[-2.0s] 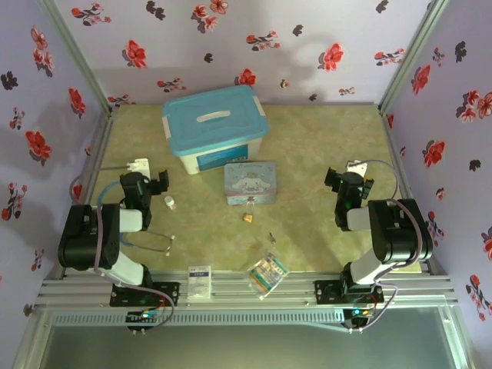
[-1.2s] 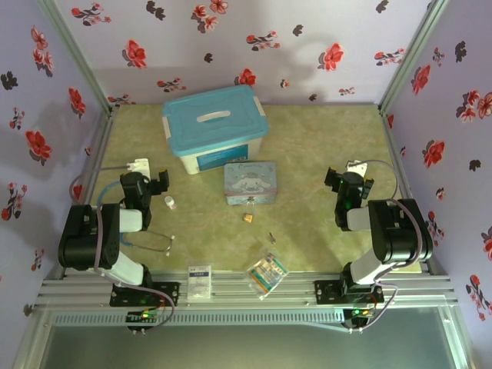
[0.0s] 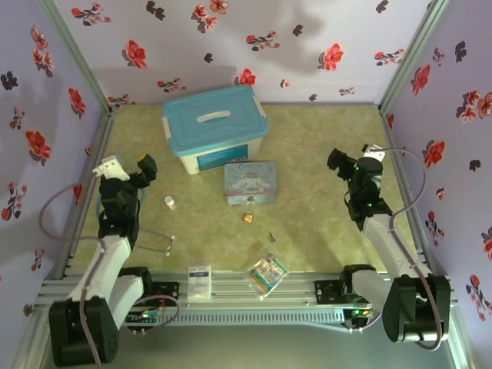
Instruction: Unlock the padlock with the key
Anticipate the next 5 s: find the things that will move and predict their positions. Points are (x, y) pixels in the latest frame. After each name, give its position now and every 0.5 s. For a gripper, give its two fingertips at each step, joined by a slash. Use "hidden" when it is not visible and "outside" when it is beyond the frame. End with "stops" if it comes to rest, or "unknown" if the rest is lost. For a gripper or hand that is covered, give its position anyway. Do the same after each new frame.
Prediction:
robot's left gripper: (119, 165)/(144, 154) (170, 183)/(189, 176) (205, 208)/(226, 206) (218, 210)/(239, 209) (215, 211)/(237, 209) (216, 212)/(237, 209) (227, 214)/(247, 210) (235, 216)/(255, 211) (236, 215)/(256, 210) stops
robot's right gripper: (339, 152)/(364, 163) (289, 197)/(310, 201) (272, 228)/(286, 227) (270, 240)/(279, 239) (271, 240)/(276, 239) (275, 239)/(275, 239) (278, 236)/(278, 236) (284, 238)/(284, 238) (282, 235)/(294, 233) (282, 235)/(290, 233) (282, 232)/(282, 232)

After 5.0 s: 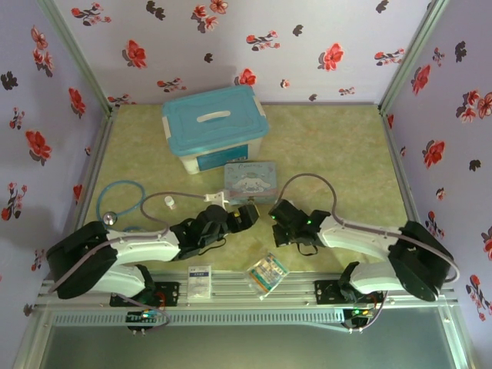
robot's left gripper: (239, 216)/(257, 210) (250, 215)/(261, 206) (258, 214)/(264, 209) (267, 208)/(267, 208) (267, 206)/(267, 206) (266, 202)/(266, 202) (258, 188)/(258, 188) (258, 188)/(258, 188) (258, 189)/(258, 189) (258, 198)/(261, 197) (263, 203)/(264, 203)
robot's right gripper: (282, 232)/(282, 232) (275, 224)/(275, 224) (266, 221)/(266, 221) (267, 223)/(267, 223) (270, 219)/(270, 219) (264, 218)/(276, 215) (259, 204)/(263, 203) (258, 202)/(259, 201) (260, 203)/(260, 203) (264, 212)/(264, 212) (264, 211)/(264, 211)

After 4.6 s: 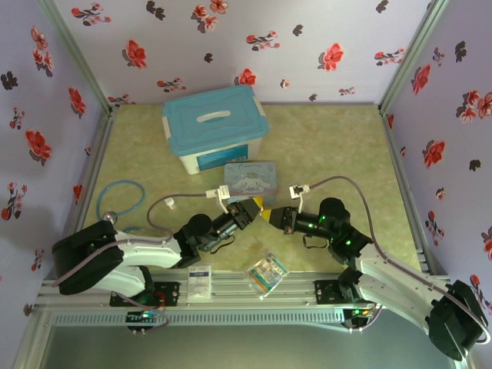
small metal key: (261, 209) (259, 203) (258, 196) (255, 190) (253, 188) (253, 188) (253, 188) (253, 188) (262, 195) (273, 204) (282, 211)
robot's left gripper: (259, 198)/(262, 198) (264, 202)/(264, 202) (261, 195)/(261, 195) (252, 181)/(252, 181) (251, 180)/(251, 180) (252, 180)/(252, 180) (251, 180)/(251, 180) (244, 184)/(248, 183) (228, 185)/(248, 184) (238, 209)/(254, 211) (243, 209)/(256, 212)
robot's right gripper: (264, 212)/(264, 212) (263, 211)/(263, 211) (263, 206)/(268, 205) (261, 196)/(260, 196) (255, 192)/(253, 193) (256, 190)/(255, 190) (254, 189)/(254, 189) (255, 191)/(255, 191) (269, 200)/(269, 200) (279, 205)/(279, 205) (284, 212)/(284, 212)

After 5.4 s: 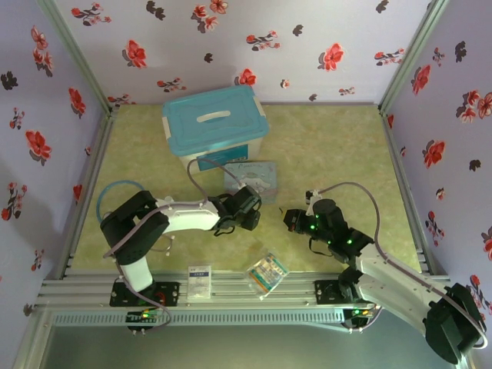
small metal key: (283, 213) (284, 217) (280, 225) (276, 227) (274, 223) stops
robot's left gripper: (245, 214)/(255, 217) (249, 214)/(256, 216) (257, 214)/(263, 214) (260, 212)/(265, 210) (262, 208)/(266, 205) (263, 211)/(267, 207) stops
robot's right gripper: (285, 214)/(285, 214) (286, 217)/(286, 217) (281, 227)/(281, 227) (277, 228)/(277, 228) (276, 223)/(276, 223) stops

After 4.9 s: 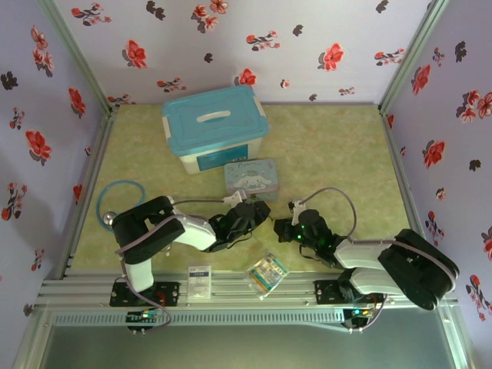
small metal key: (274, 221) (274, 220) (275, 219) (275, 219) (275, 218) (277, 217) (276, 217) (277, 215) (276, 213) stops

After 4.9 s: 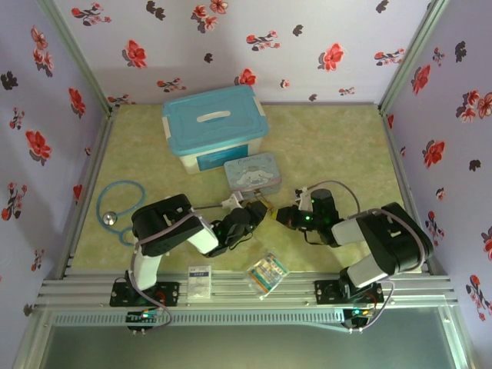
robot's right gripper: (273, 216)/(273, 216) (274, 215)/(274, 215) (275, 213)/(275, 213) (270, 216)/(270, 216) (272, 215)/(272, 215) (276, 212)/(276, 212) (272, 210)/(272, 210) (269, 207)/(270, 207) stops

